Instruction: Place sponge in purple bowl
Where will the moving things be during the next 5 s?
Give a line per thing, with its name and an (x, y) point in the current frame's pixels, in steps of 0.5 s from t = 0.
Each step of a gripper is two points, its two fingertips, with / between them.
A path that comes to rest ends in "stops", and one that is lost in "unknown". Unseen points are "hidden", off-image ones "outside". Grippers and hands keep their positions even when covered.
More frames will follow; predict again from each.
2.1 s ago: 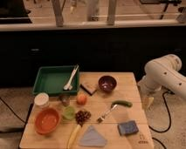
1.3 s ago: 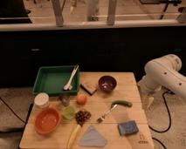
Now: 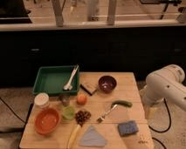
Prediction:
robot's right gripper: (148, 118)/(141, 95) (150, 127)/(141, 103) (149, 132)/(138, 108) (146, 136)/(134, 113) (145, 140)/(132, 117) (144, 141)/(130, 118) (141, 140)/(127, 118) (138, 140)/(125, 118) (137, 140)/(124, 118) stops

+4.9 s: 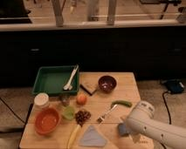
robot's right gripper: (136, 141)/(123, 119) (136, 141)/(123, 120) (137, 141)/(123, 120) (138, 141)/(124, 120) (138, 141)/(125, 120) (139, 140)/(126, 120) (141, 140)/(127, 120) (141, 139)/(127, 120) stops

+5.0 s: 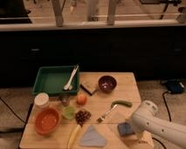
blue sponge: (128, 128) (128, 129) (128, 126) (129, 123) (128, 119) (127, 112) (126, 106) (125, 103) (125, 98) (125, 94) (126, 91)
robot's right gripper: (140, 138)/(127, 121) (137, 134)/(130, 125) (135, 129)/(133, 127) (134, 125)/(133, 123) (133, 117)/(131, 115) (132, 110)/(130, 109) (130, 105)/(129, 103) (129, 101)/(128, 99) (128, 96)/(127, 94) (130, 92)/(128, 90) (129, 89)/(128, 88)

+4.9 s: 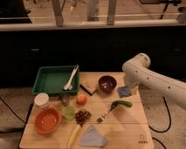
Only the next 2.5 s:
blue sponge: (126, 91) (126, 89) (125, 86) (124, 83) (123, 82) (122, 81)
robot's right gripper: (130, 90)/(128, 88) (129, 87)/(127, 85) (128, 84)/(126, 82) (127, 82)/(125, 80) (126, 80)/(125, 79) (125, 79)/(124, 78)

